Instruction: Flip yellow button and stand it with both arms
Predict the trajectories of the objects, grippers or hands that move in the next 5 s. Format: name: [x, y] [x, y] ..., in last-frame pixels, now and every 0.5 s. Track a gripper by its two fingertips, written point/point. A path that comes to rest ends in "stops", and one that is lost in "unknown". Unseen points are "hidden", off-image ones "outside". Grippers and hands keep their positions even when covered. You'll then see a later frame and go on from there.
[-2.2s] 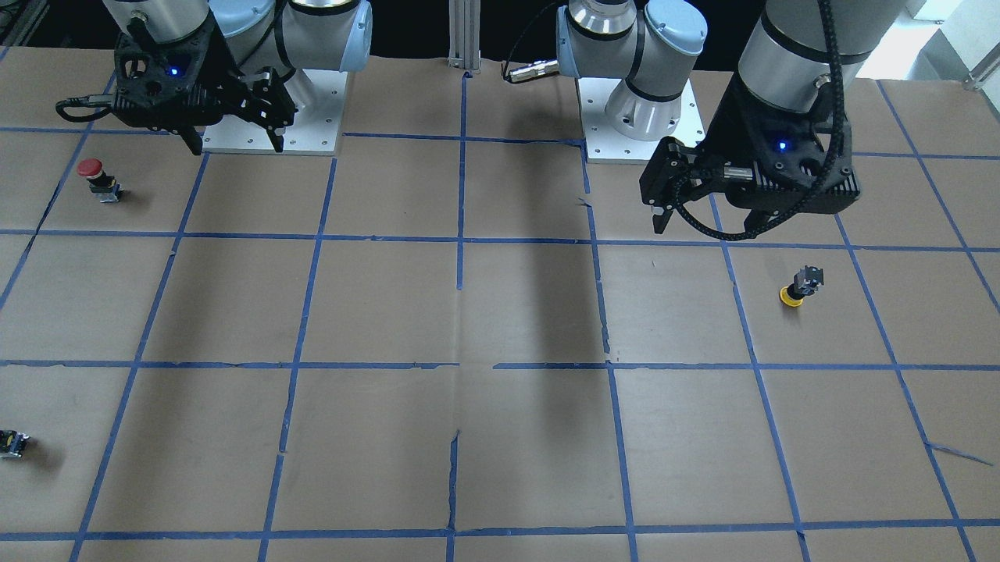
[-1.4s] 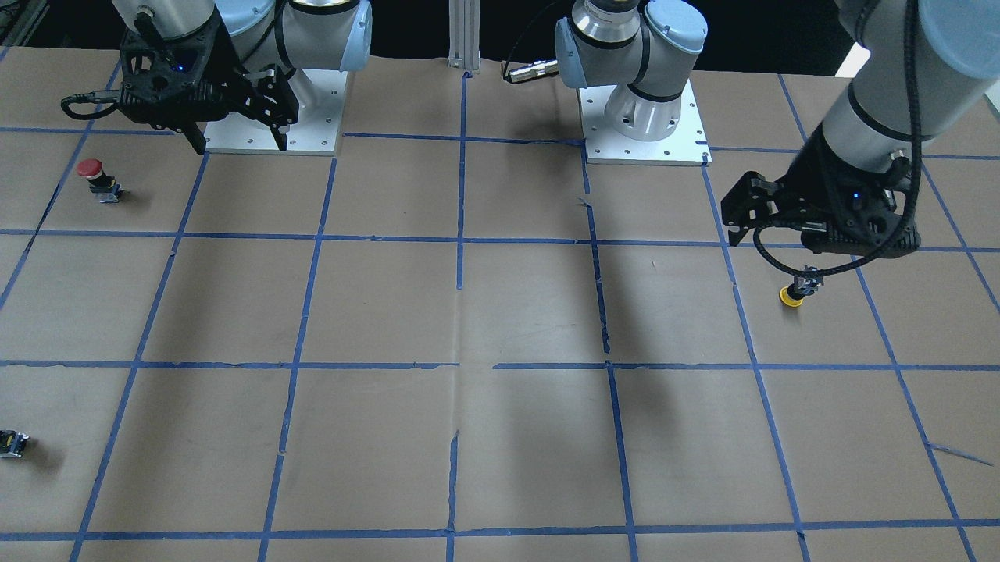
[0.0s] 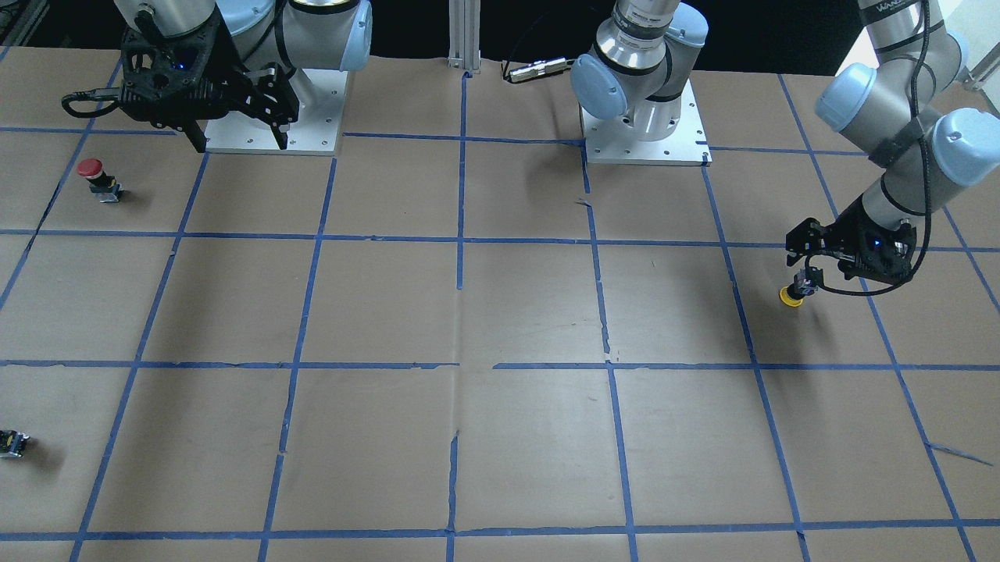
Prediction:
yellow push button: [802, 287] [801, 289] [801, 291] [800, 293] [724, 264] [643, 234] [563, 203] [513, 154] [466, 104] [435, 70] [429, 63]
robot's left gripper: [843, 274]/[790, 262] [831, 277]/[783, 264] [821, 280]/[792, 273] [818, 287]/[799, 282] [780, 281]/[763, 274] [707, 244]/[692, 234] [590, 203]/[578, 185] [516, 150]/[507, 125] [478, 106]/[471, 76] [461, 75]/[456, 42] [455, 68]/[449, 34]
robot's right gripper: [282, 146]/[209, 149] [283, 146]/[210, 149] [283, 145]/[210, 149] [283, 146]/[210, 149] [284, 147]/[211, 151] [281, 154]/[208, 155] [300, 166]/[239, 153] [304, 143]/[271, 122] [263, 133]/[260, 96] [307, 116]/[308, 73] [342, 91]/[349, 46]

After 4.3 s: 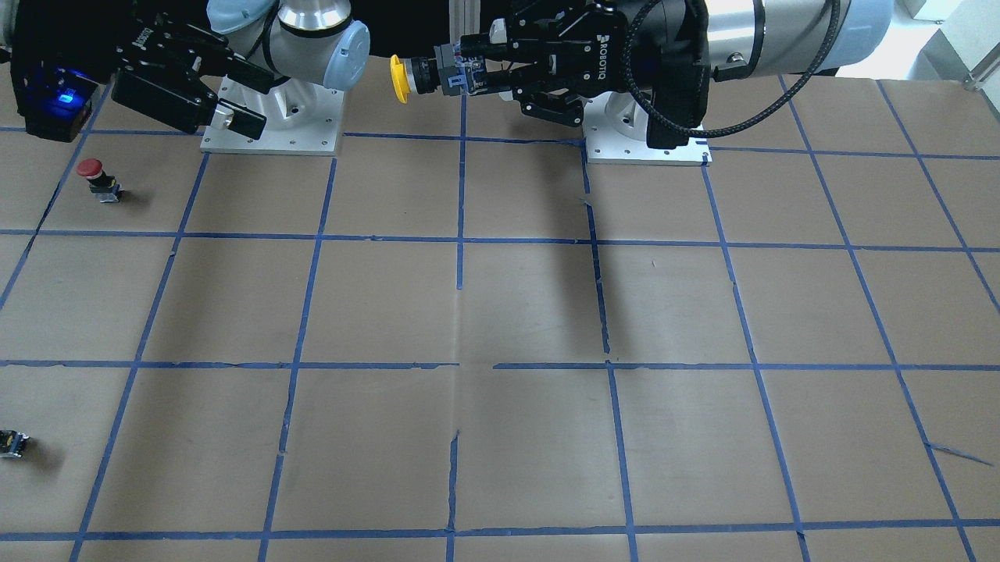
yellow push button: [437, 73] [431, 66] [425, 58] [422, 55] [422, 55] [422, 55] [422, 55] [418, 55] [413, 55] [337, 112] [248, 160]
robot's left gripper: [466, 83]/[460, 52] [458, 69]/[453, 36] [452, 68]/[446, 34] [451, 68]/[446, 35] [451, 69]/[446, 36] [451, 68]/[445, 35] [451, 67]/[445, 33] [451, 64]/[445, 32] [465, 85]/[453, 4] [495, 129]/[470, 56] [565, 202]/[518, 168]
robot's right gripper: [271, 127]/[277, 86] [338, 100]/[340, 57] [347, 74]/[357, 27] [382, 67]/[386, 18] [390, 69]/[396, 20] [391, 89]/[397, 39] [400, 81]/[404, 51] [398, 77]/[402, 51] [394, 78]/[399, 53] [305, 134]/[315, 110] [251, 185]/[243, 171]

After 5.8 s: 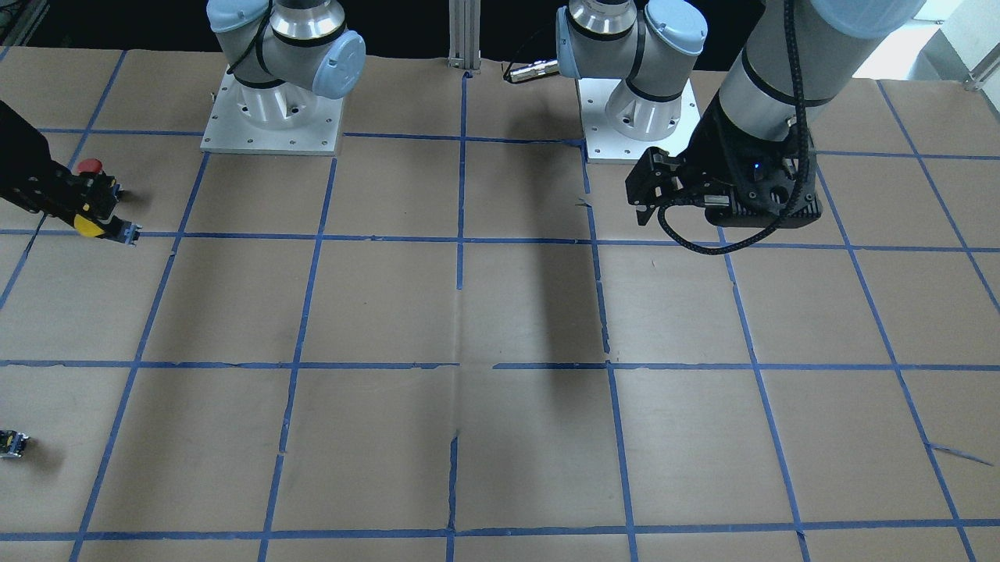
yellow push button: [106, 228] [57, 264] [27, 292] [32, 304] [41, 309] [56, 299] [60, 297] [62, 296] [66, 294] stops
robot's left gripper: [714, 220]/[641, 219] [733, 216]/[656, 209] [730, 219]/[653, 207] [730, 226]/[653, 217] [740, 227]/[663, 226] stops
robot's right gripper: [119, 231]/[93, 228] [71, 266]/[45, 265] [34, 294]/[7, 295] [46, 307]/[21, 310] [54, 306]/[28, 310] [72, 294]/[46, 298] [74, 294]/[49, 297] [76, 292]/[51, 295] [82, 285]/[51, 289] [72, 275]/[22, 278] [9, 258]/outside

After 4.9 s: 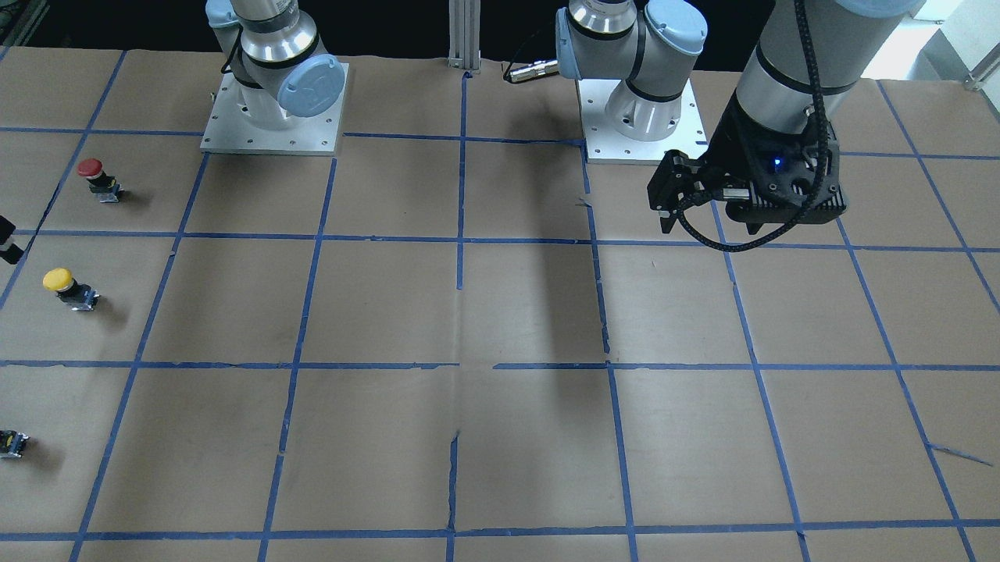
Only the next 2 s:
robot's right gripper: [24, 261]/outside [29, 241]/outside [171, 183]/[92, 179] [255, 146]/[178, 142] [279, 126]/[207, 123]

